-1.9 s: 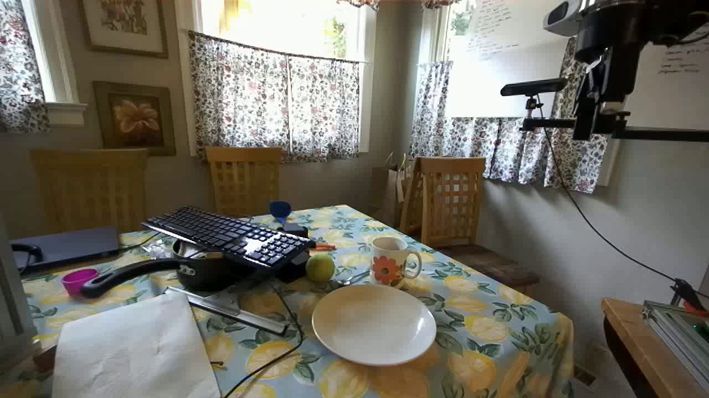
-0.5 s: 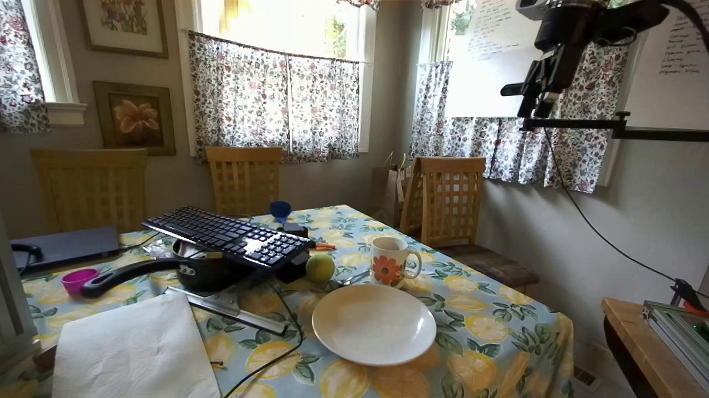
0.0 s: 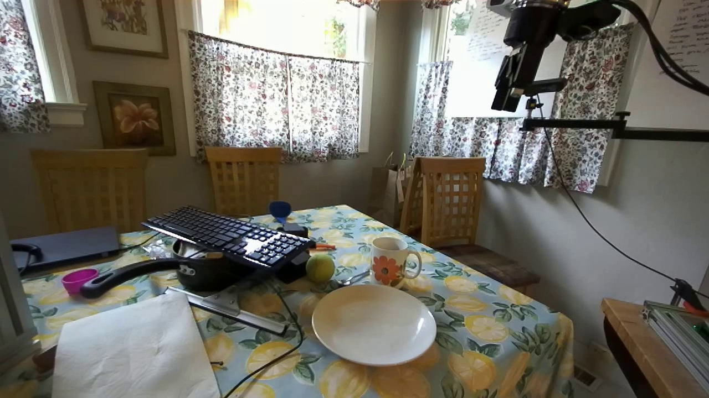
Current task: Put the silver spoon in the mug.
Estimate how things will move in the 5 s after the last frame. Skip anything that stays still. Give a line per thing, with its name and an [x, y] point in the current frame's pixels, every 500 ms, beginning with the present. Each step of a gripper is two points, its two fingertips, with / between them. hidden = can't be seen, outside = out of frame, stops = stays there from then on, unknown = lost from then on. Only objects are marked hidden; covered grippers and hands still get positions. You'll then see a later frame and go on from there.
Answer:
gripper: [496, 110]/[507, 112] [496, 110]/[507, 112] [492, 108]/[504, 112] [460, 103]/[478, 114] [409, 112]/[432, 124] [391, 122]/[414, 131] [389, 133]/[412, 141] [363, 183]/[385, 189] [356, 218]/[377, 223] [358, 226]/[377, 232] [354, 255]/[367, 261]

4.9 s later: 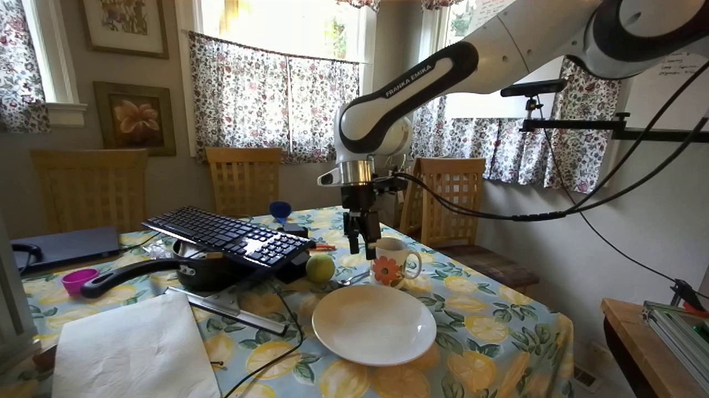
silver spoon: [356, 277] [356, 277] [356, 277] [356, 277] [356, 277] [356, 277] [355, 277] [355, 277] [354, 269] [352, 256] [357, 246]
gripper: [357, 253]/[372, 259] [347, 253]/[356, 259] [358, 264]/[369, 270] [359, 262]/[372, 269] [349, 270]/[363, 278] [348, 272]/[362, 282] [350, 275]/[362, 284] [354, 278]/[359, 282] [354, 272]/[355, 273] [350, 258]/[351, 259] [359, 251]/[360, 251]

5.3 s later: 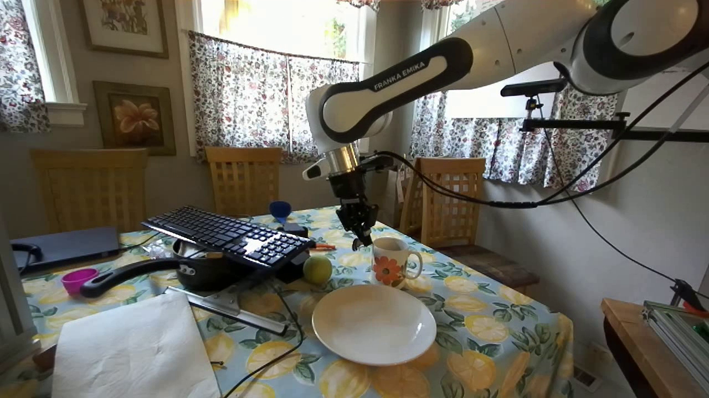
silver spoon: [363, 242] [368, 228] [379, 224] [404, 222] [418, 217] [415, 216] [411, 215] [401, 219] [400, 224] stops
gripper: [366, 244]/[368, 245] [369, 227]/[371, 228] [377, 223]/[379, 224] [410, 222]/[412, 222] [423, 212]/[425, 213] [431, 210]/[432, 211] [415, 213]/[416, 213] [401, 218]/[402, 218] [402, 225]/[404, 225] [400, 230]/[402, 229] [406, 227]/[408, 227]

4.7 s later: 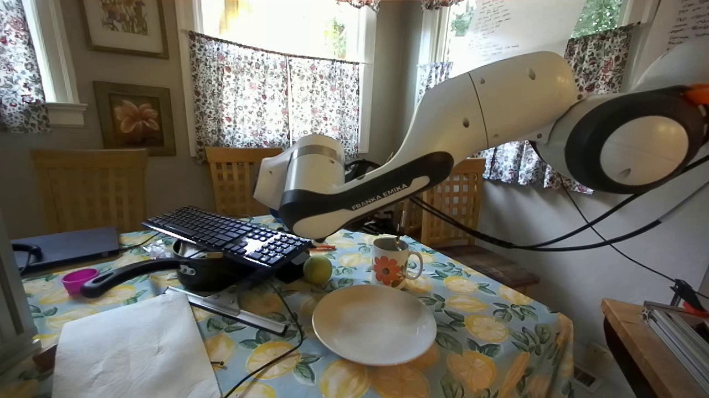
silver spoon: [400, 228] [404, 226] hidden hidden hidden [375, 217] [374, 223] [374, 233] [381, 235] [390, 236] [395, 237]
gripper: [401, 231]/[403, 230] [410, 222]/[412, 221] [414, 212]/[416, 212] [410, 207]/[412, 207] [395, 208]/[397, 208] [374, 217]/[376, 217] [375, 222]/[377, 221] [387, 229]/[389, 229] [394, 233]/[397, 233] [393, 234]/[402, 233] [376, 230]/[394, 227]

